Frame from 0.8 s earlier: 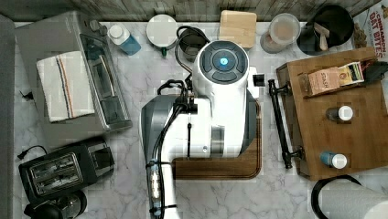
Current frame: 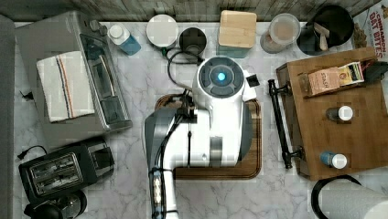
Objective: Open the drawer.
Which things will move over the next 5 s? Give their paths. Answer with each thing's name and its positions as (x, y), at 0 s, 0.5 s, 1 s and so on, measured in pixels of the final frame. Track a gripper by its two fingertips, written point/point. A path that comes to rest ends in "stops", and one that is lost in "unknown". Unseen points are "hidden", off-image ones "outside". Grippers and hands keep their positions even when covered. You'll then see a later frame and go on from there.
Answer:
gripper: (224, 117)/(196, 104) (229, 127)/(200, 129) (248, 121)/(221, 130) (286, 126)/(259, 136) (305, 135)/(278, 142) (307, 129)/(280, 135) (294, 119)/(268, 126) (289, 116)/(264, 122) (289, 118)/(263, 123) (285, 124)/(260, 129) (282, 124)/(258, 130)

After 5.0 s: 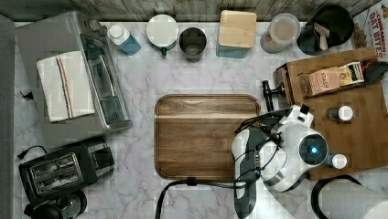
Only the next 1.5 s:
wooden drawer with black handle: (322, 115) (316, 116) (290, 122) (271, 126)
gripper: (282, 124)/(258, 130) (273, 131)/(250, 135) (244, 137)/(221, 138) (227, 140)/(203, 145)

